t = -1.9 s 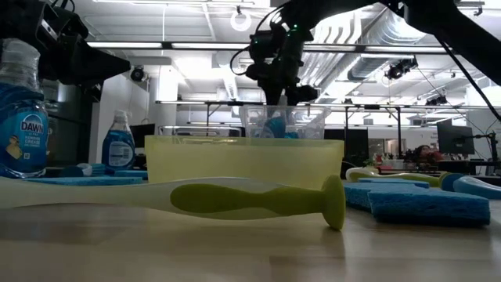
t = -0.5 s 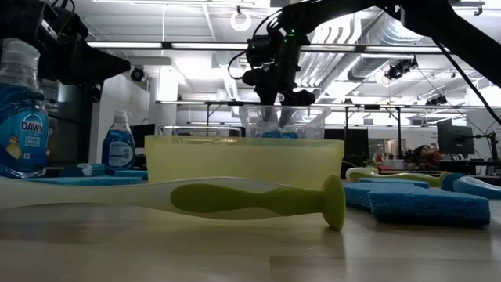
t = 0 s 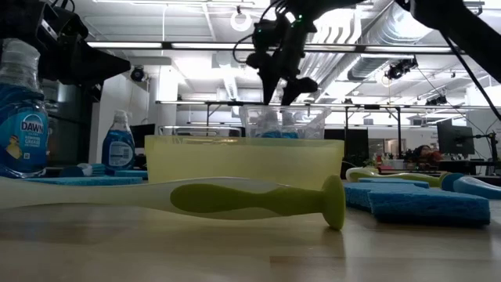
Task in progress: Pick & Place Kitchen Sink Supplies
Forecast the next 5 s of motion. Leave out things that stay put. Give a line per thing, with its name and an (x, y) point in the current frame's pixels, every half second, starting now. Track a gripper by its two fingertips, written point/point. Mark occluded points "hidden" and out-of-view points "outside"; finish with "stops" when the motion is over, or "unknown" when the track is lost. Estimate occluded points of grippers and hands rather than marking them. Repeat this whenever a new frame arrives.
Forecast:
green and white dish brush: (399, 179) (399, 179) (399, 179) (399, 179) (399, 179) (399, 179) (399, 179) (399, 179) (399, 179) (397, 179) (404, 155)
robot's right gripper: (267, 105)/(281, 111) (279, 79)/(293, 86) (306, 71)/(321, 75) (354, 86)/(373, 87) (395, 130)/(419, 131) (423, 164)/(448, 165) (435, 183)/(457, 184) (439, 184)/(450, 184) (438, 184)/(445, 184) (436, 193)/(442, 193) (443, 177)/(446, 177)

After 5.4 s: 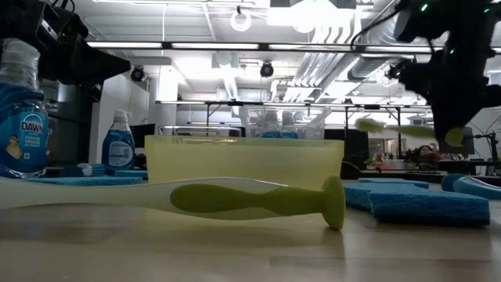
green and white dish brush: (410, 132) (387, 94) (346, 63) (311, 63) (284, 84) (268, 105) (252, 119) (252, 134) (253, 137) (254, 165) (254, 172)
robot's right gripper: (442, 141)/(445, 142) (411, 114)/(413, 115) (372, 92)/(372, 93) (372, 104)/(370, 105) (341, 102)/(341, 105) (329, 113)/(329, 116) (312, 129)/(312, 131) (312, 143)/(312, 145) (314, 144)/(314, 145) (313, 142)/(314, 146) (343, 95)/(357, 103)

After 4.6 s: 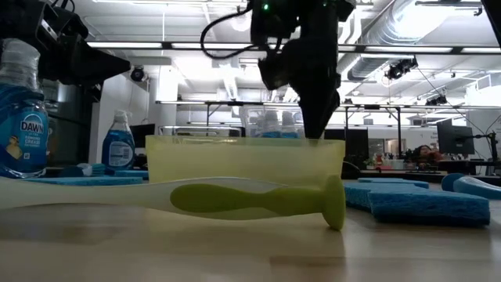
blue and white dish brush: (478, 187) (478, 187) (478, 187) (478, 187) (478, 187) (479, 188) (480, 188) (464, 188) (421, 167) (413, 95) (398, 69)
green and white dish brush: (168, 197) (168, 197) (168, 197) (168, 197) (168, 197) (168, 197) (168, 197) (167, 197) (159, 196) (142, 191) (141, 189)
blue sponge: (429, 208) (429, 208) (429, 208) (429, 208) (429, 208) (429, 208) (429, 208) (410, 206) (371, 202) stops
blue sponge: (387, 197) (387, 197) (387, 197) (387, 197) (387, 197) (387, 197) (387, 197) (387, 197) hidden (369, 193) (369, 193)
robot's right gripper: (311, 137)/(314, 143) (363, 92)/(379, 98) (466, 92)/(482, 91) outside/(485, 127) outside/(462, 158) (493, 189)/(442, 182) (488, 199)/(446, 193) (484, 207)/(465, 204) (487, 188)/(472, 188) outside outside

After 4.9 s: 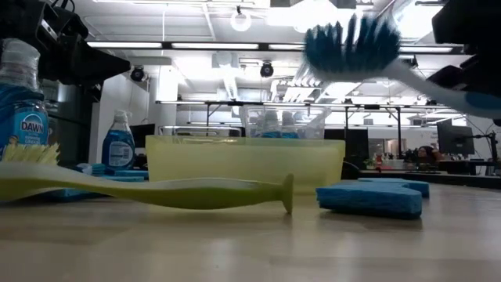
blue and white dish brush: (403, 72) (380, 58) (356, 44) (289, 88) (247, 138) (251, 154) (254, 164) stops
robot's right gripper: outside outside/(496, 122) (436, 68)/(431, 74) (338, 92)/(340, 97) (293, 137)/(297, 139) (304, 148)/(308, 150) (299, 142)/(310, 148) (341, 102)/(355, 110) (405, 120)/(415, 127) (413, 162)/(432, 171) (411, 181)/(435, 189)

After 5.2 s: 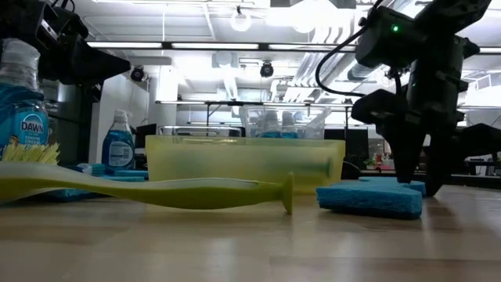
blue sponge: (393, 186) (394, 184) (399, 175) (392, 131) (359, 79) (342, 42) (332, 27) (324, 11) (307, 6) (272, 16) (258, 17)
robot's left gripper: (129, 69)/(129, 69) (129, 69)/(129, 69) (129, 69)/(129, 69) (129, 69)/(129, 69) (131, 71)/(131, 71) (134, 71)/(134, 71) (134, 43)/(133, 41) (145, 12)/outside outside outside (239, 6)/outside
robot's right gripper: (404, 191)/(428, 198) (420, 202)/(431, 204) (428, 193)/(428, 193) (421, 145)/(421, 145) (369, 92)/(369, 92) (345, 59)/(345, 59) (334, 48)/(334, 48) (322, 29)/(322, 29) (309, 18)/(309, 18) (281, 41)/(281, 41) (271, 38)/(271, 38)

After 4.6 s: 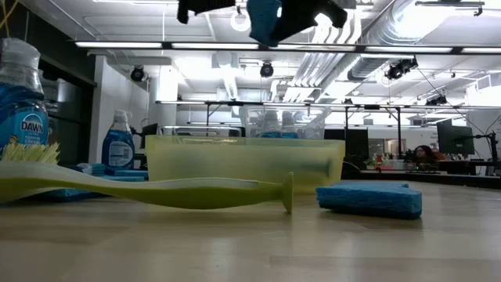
blue sponge: (264, 19) (256, 16) (251, 15) (250, 16) (236, 39) (217, 61) (197, 85) (196, 113) (206, 135) (209, 143) hidden
robot's left gripper: (236, 3)/outside (240, 4)/outside (241, 4)/outside outside (241, 10)/(241, 10) (217, 50)/(217, 50) (196, 74)/(196, 74) (198, 110)/(198, 110) (209, 132)/(209, 132) (218, 142)/(218, 142) (218, 143)/(224, 139)
robot's right gripper: (275, 39)/(275, 39) (268, 36)/(268, 36) (261, 34)/(261, 34) (260, 34)/(260, 34) (280, 17)/(289, 28) (335, 11)/(345, 23) (347, 6)/(356, 15) (357, 4)/(366, 13) stops

